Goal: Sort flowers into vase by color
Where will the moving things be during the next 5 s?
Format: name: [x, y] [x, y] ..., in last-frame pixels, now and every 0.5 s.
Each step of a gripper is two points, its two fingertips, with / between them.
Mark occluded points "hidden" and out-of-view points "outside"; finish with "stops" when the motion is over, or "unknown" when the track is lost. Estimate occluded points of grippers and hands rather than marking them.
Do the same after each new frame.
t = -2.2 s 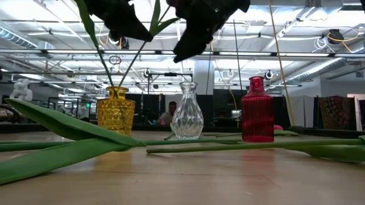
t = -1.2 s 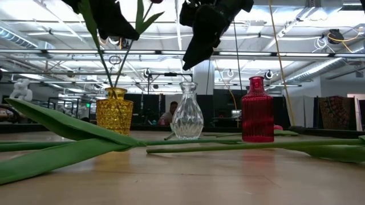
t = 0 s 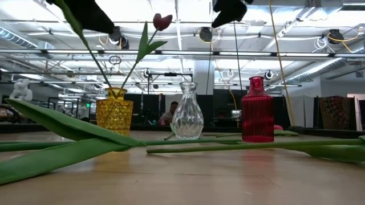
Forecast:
robot's left gripper: [112, 30]/[113, 25] [122, 4]/outside outside outside outside outside outside outside outside outside outside
robot's right gripper: [214, 12]/[212, 27] [215, 4]/[211, 26] outside/[209, 12] outside outside outside/[161, 24] [138, 92]/[138, 96] [134, 140]/[134, 132] [135, 162]/[135, 155] [136, 125]/[136, 125] outside

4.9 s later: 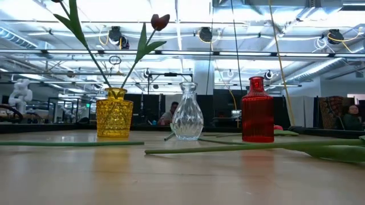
tulip with broad green leaves: hidden hidden hidden hidden [193, 8] [187, 10] [176, 12] [168, 14] hidden hidden hidden

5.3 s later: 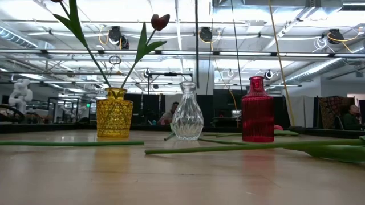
red-orange tulip: [86, 46] [86, 46] [86, 46] [86, 46] [86, 46] [86, 46] [86, 46] [86, 47] [90, 50] stops
tulip with broad green leaves: [197, 37] [192, 33] [188, 28] [189, 31] [156, 23] [123, 15] [126, 23] [126, 32] [126, 39] [128, 41] [131, 42]
robot's left gripper: outside outside outside outside outside outside outside [139, 0]/[139, 0] [136, 14]/[136, 13] [136, 17]/[136, 16] [134, 29]/[134, 28]

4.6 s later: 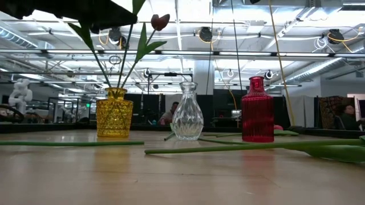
red-orange tulip: [139, 59] [139, 59] [138, 59] [133, 60] stops
red-orange tulip: [92, 50] [92, 50] [86, 50] [82, 48] [83, 47] stops
tulip with broad green leaves: [128, 41] [132, 42] [138, 46] [138, 50] stops
robot's left gripper: [136, 19]/[136, 17] [134, 30]/[133, 28] [125, 41]/[122, 37] [108, 13]/[97, 4] outside outside outside outside outside outside outside
robot's right gripper: outside outside outside outside outside/[217, 1] outside/[217, 1] outside/[217, 2] [218, 5]/[222, 18] outside outside [251, 16]/[252, 17]

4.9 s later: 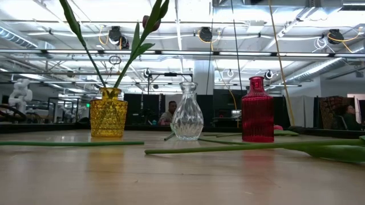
robot's left gripper: outside outside [122, 3]/outside [125, 15]/[117, 2] [127, 15]/[120, 3] [129, 23]/[124, 13] [130, 29]/[124, 21] stops
robot's right gripper: outside/[251, 3] [254, 49]/[252, 50] [252, 76]/[255, 76] [250, 105]/[260, 107] [256, 112]/[268, 113] [254, 124]/[268, 126] [249, 131]/[263, 134] [253, 131]/[267, 132] [253, 125]/[267, 127] [254, 125]/[268, 127] [256, 128]/[269, 129]

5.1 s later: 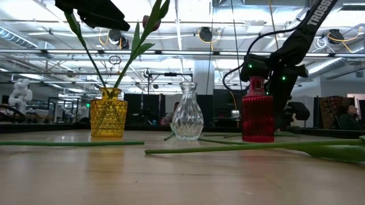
pink tulip: [259, 132] [256, 132] [252, 132] [255, 132] [257, 132] [259, 132] [261, 114] [268, 68] [275, 28] [287, 16] [292, 12]
robot's left gripper: [130, 29]/[124, 21] [130, 29]/[124, 21] [128, 33]/[121, 27] [127, 33]/[121, 27] [127, 33]/[121, 27] [127, 33]/[121, 27] [127, 33]/[121, 27] [130, 27]/[126, 18] [133, 8]/outside outside outside
robot's right gripper: [256, 130]/[270, 131] [246, 128]/[258, 128] [245, 132]/[257, 133] [250, 132]/[263, 133] [254, 133]/[264, 134] [257, 133]/[262, 134] [252, 126]/[252, 126] [240, 76]/[240, 76] [253, 12]/[253, 12] outside outside

